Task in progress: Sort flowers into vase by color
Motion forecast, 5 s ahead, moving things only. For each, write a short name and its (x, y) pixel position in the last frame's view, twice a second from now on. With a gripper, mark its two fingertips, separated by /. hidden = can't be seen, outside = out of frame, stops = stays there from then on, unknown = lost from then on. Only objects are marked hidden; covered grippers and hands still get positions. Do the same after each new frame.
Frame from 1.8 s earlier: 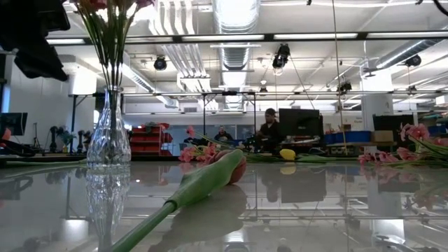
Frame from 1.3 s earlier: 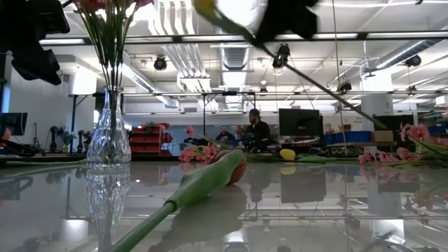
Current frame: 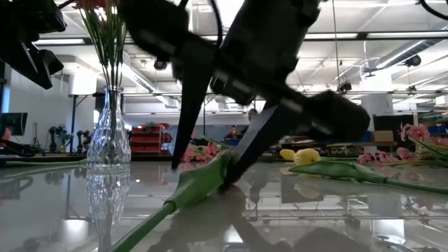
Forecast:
pink tulip with green leaf: (189, 191) (195, 140) (191, 56) (176, 33) (160, 17) (143, 24) (139, 29) (130, 41) (124, 50) (123, 52) (122, 55)
robot's left gripper: (45, 86)/(31, 77) (46, 84)/(33, 74) (48, 84)/(39, 73) (54, 84)/(47, 74) (61, 82)/(55, 72) (61, 81)/(56, 71) (62, 80)/(56, 70) (67, 78)/(62, 68) (72, 80)/(70, 72) (63, 97)/(69, 94) (72, 131)/(81, 131)
robot's right gripper: (192, 161)/(230, 179) (221, 175)/(223, 176) (180, 15)/(180, 15) outside outside outside outside outside (130, 11)/(134, 19) outside/(160, 1) outside

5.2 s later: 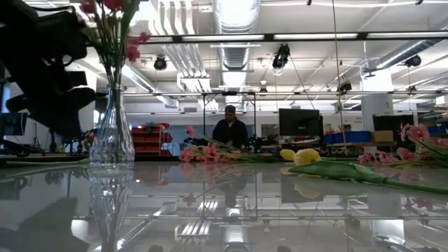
pink tulip with green leaf: (121, 56) (126, 48) stops
robot's left gripper: (69, 136)/(77, 137) (94, 102)/(99, 100) (72, 40)/(78, 33) (81, 31)/(91, 31) (84, 70)/(92, 72) (78, 111)/(86, 113) (76, 140)/(86, 143) (97, 151)/(108, 153) (95, 160)/(105, 164) (105, 152)/(105, 152) (113, 82)/(113, 82)

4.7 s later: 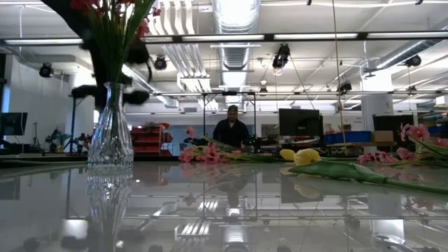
pink tulip with green leaf: (57, 164) (57, 164) (57, 164) (58, 164) (65, 157) (81, 117) (87, 49) (95, 33) (104, 17) (99, 15) (102, 14)
robot's left gripper: (116, 122)/(116, 122) (115, 97)/(116, 97) (120, 142)/(132, 143) (109, 156)/(119, 160) (104, 164)/(105, 164) (121, 94)/(121, 94) (100, 14)/(100, 14) outside outside outside outside

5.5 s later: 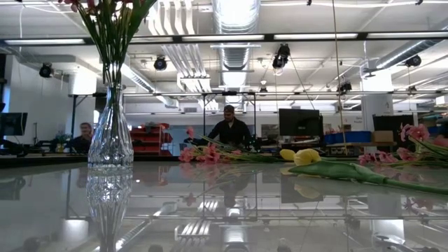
pink tulip with green leaf: (127, 48) (127, 48) (132, 53) (132, 54) (131, 55) (129, 54) (128, 51) stops
pink tulip with green leaf: (106, 15) (106, 17) (114, 28) (117, 37) (119, 47) (119, 52) (116, 50) stops
robot's left gripper: outside outside outside outside (134, 5)/(134, 5) (121, 12)/(120, 9) outside outside outside outside outside
robot's right gripper: outside outside outside outside outside outside outside (269, 54)/(278, 60) (253, 139)/(260, 139) (255, 166)/(259, 165) (243, 108)/(243, 108)

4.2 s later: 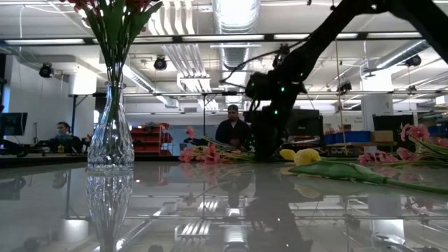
robot's right gripper: (257, 161)/(264, 159) (255, 161)/(256, 161) (231, 34)/(231, 34) outside outside outside outside outside outside outside outside

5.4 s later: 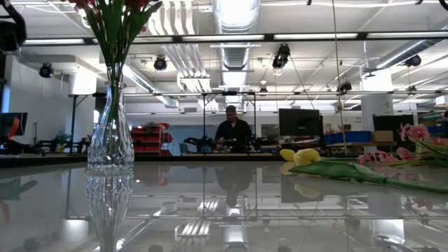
yellow tulip with green leaf: (357, 173) (357, 173) (357, 174) (307, 131) (179, 71) (69, 29) (49, 36) hidden hidden hidden hidden
robot's right gripper: outside (278, 102)/(309, 107) (314, 162)/(335, 153) (292, 148)/(292, 148) outside outside outside outside outside outside outside

